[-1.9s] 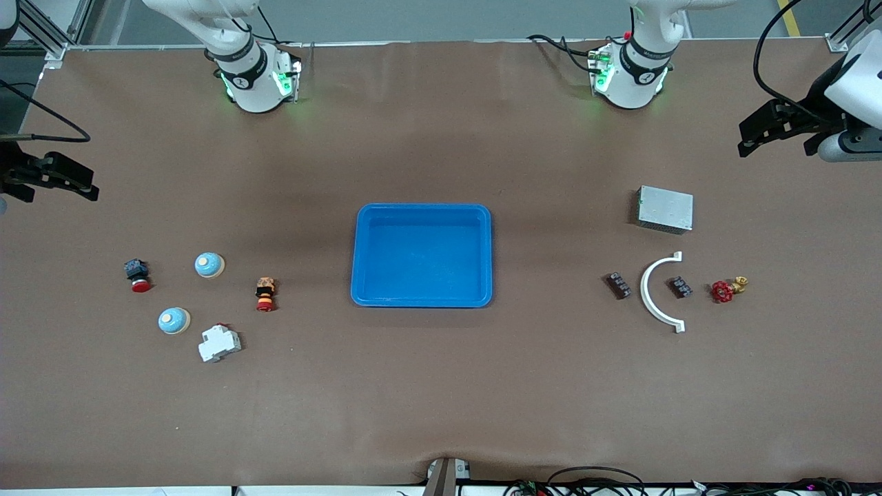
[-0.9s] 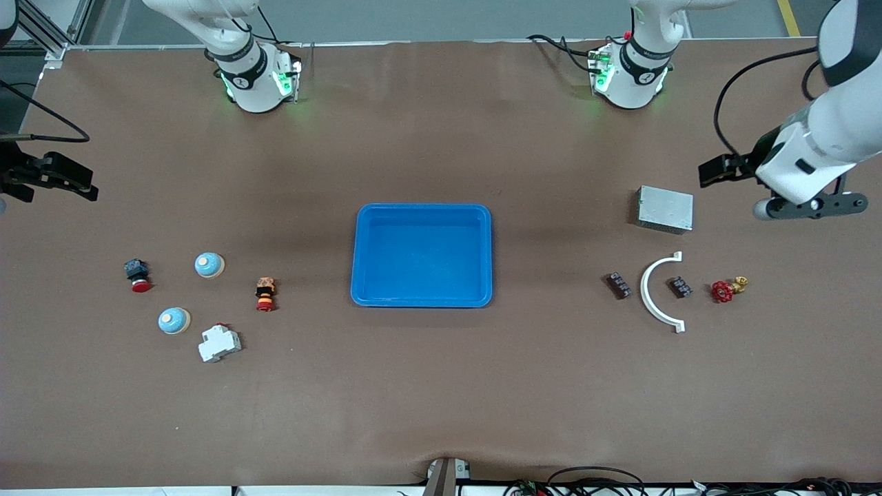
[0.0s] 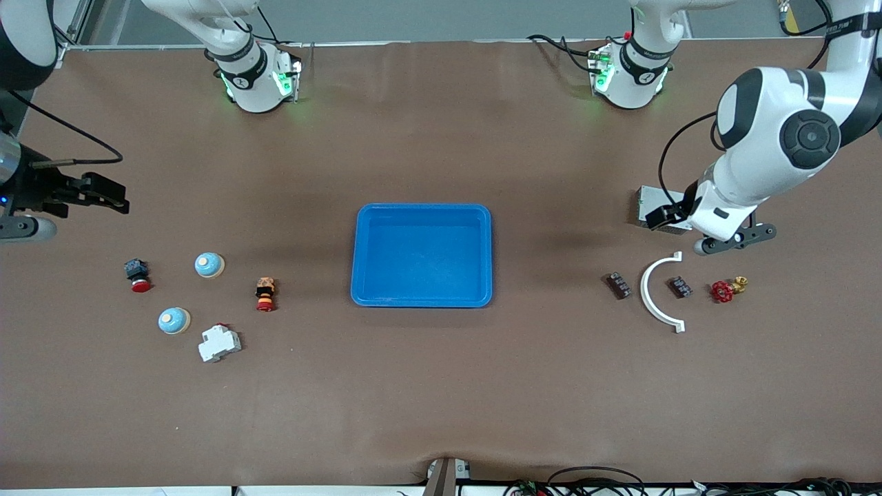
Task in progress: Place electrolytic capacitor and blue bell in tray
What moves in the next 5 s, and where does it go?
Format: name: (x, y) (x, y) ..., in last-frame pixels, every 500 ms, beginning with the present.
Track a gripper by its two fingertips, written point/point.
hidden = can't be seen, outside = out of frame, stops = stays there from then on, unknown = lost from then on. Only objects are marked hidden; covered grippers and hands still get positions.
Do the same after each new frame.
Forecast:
black electrolytic capacitor: (619, 285) (619, 285) (619, 285) (619, 285) (619, 285) (621, 285) (599, 279) (534, 268) (472, 251) (459, 246) (466, 244)
robot's left gripper: (653, 226)/(694, 215) (639, 254)/(673, 240) (618, 264)/(649, 246) (609, 277)/(635, 260) (610, 287)/(629, 274) (616, 287)/(625, 281) (602, 282)/(611, 275) (534, 274)/(541, 265) (465, 254)/(470, 244) (458, 247)/(466, 235) (474, 262)/(493, 231)
robot's right gripper: (70, 213)/(126, 209) (100, 250)/(151, 245) (129, 290)/(175, 285) (144, 300)/(186, 295) (161, 287)/(198, 284) (179, 268)/(214, 265) (185, 270)/(219, 267) (188, 270)/(223, 267) (192, 269)/(224, 264) (196, 270)/(220, 264) (193, 264)/(218, 256)

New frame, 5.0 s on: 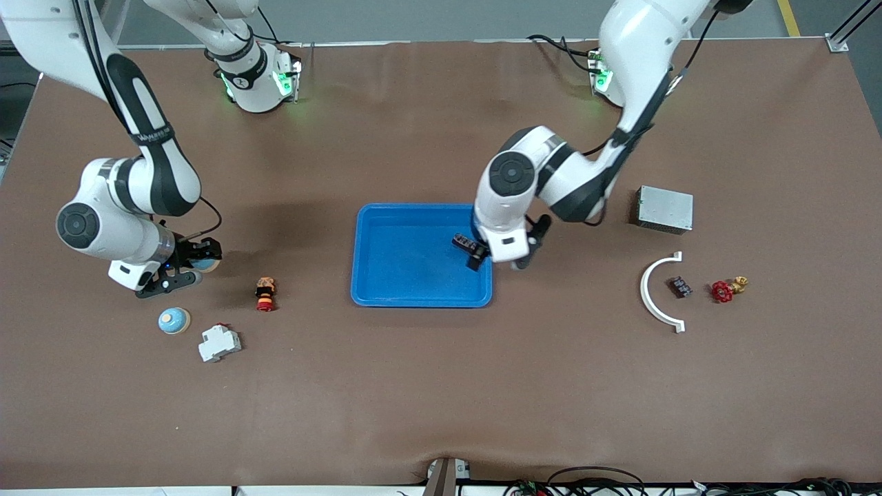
black electrolytic capacitor: (679, 287) (679, 287) hidden hidden (672, 285) (645, 279) (618, 272) (578, 270) (520, 272) (474, 276) (463, 283)
blue bell: (204, 259) (256, 240) (350, 231) (373, 235) (381, 238) stops
robot's left gripper: (477, 263)/(495, 231) (582, 278)/(604, 244) (644, 280)/(671, 252) (679, 290)/(708, 268) (670, 296)/(688, 282) (676, 294)/(686, 286) (643, 274)/(655, 265) (567, 267)/(577, 256) (506, 266)/(513, 255) (466, 274)/(472, 262) (462, 284)/(467, 272)
robot's right gripper: (193, 263)/(218, 256) (244, 242)/(273, 238) (338, 228)/(366, 230) (361, 232)/(387, 235) (364, 235)/(388, 237) (368, 235)/(393, 238) (374, 232)/(399, 234) (369, 230)/(404, 232) (334, 219)/(374, 217) (234, 260)/(278, 245) (143, 297)/(185, 272)

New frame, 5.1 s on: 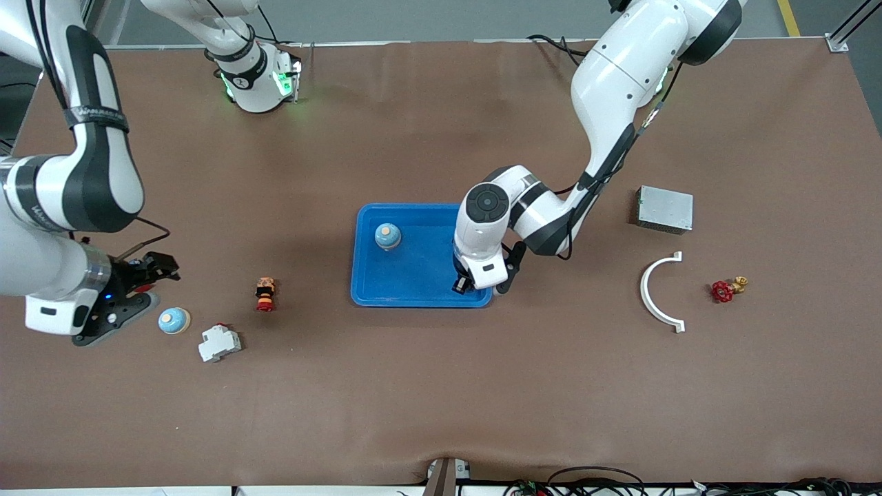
blue bell: (174, 321) (174, 321) (174, 321) (174, 321) (174, 321) (174, 321) (175, 320) (174, 318) (170, 303) (215, 276) hidden
robot's left gripper: (462, 287)/(468, 273) (476, 306)/(497, 276) (535, 309)/(571, 284) (588, 298)/(630, 275) (658, 283)/(704, 265) (695, 245)/(747, 231) (746, 191)/(805, 184) (757, 169)/(816, 164) (754, 160)/(813, 156) stops
robot's right gripper: (134, 304)/(175, 277) (120, 330)/(158, 299) (118, 355)/(151, 321) (157, 331)/(181, 300) (158, 326)/(182, 295) (156, 335)/(180, 304) (163, 334)/(187, 303) (167, 332)/(183, 311) (159, 317)/(177, 295) (205, 281)/(230, 264) (301, 255)/(330, 247)

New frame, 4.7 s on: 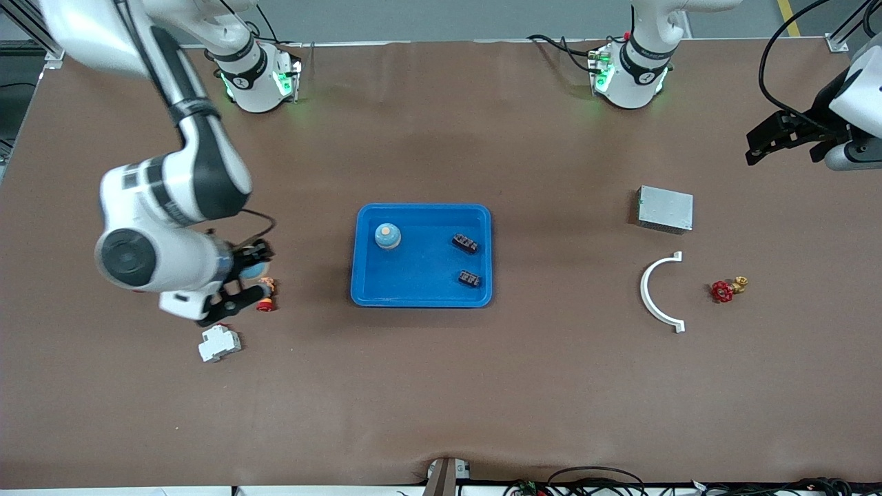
blue bell: (252, 269) hidden hidden hidden hidden hidden hidden hidden (386, 263) stops
robot's left gripper: (750, 161)/(809, 157) (752, 164)/(811, 161) (753, 164)/(812, 161) (755, 164)/(814, 161) (765, 160)/(826, 159) (772, 157)/(834, 157) (780, 155)/(845, 154) (786, 155)/(851, 158) (773, 167)/(836, 171) (777, 173)/(840, 175) (768, 182)/(830, 185)
robot's right gripper: (238, 271)/(265, 257) (325, 256)/(354, 249) (360, 271)/(387, 266) (363, 274)/(388, 267) (373, 267)/(397, 260) (373, 266)/(397, 259) (367, 267)/(401, 257) (339, 237)/(378, 226) (248, 206)/(296, 201) (128, 200)/(179, 198) (75, 225)/(128, 227)

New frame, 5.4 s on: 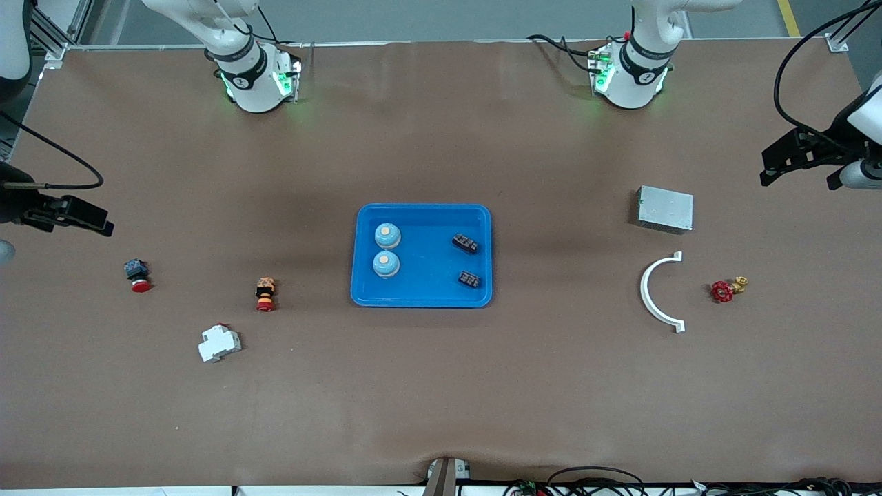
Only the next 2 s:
robot's left gripper: (765, 182)/(826, 185) (746, 166)/(808, 171) (743, 157)/(804, 162) (743, 156)/(804, 162) (750, 151)/(812, 156)
robot's right gripper: (56, 227)/(110, 230) (60, 222)/(113, 226) (53, 209)/(107, 213) (61, 207)/(115, 210) (67, 207)/(121, 210)

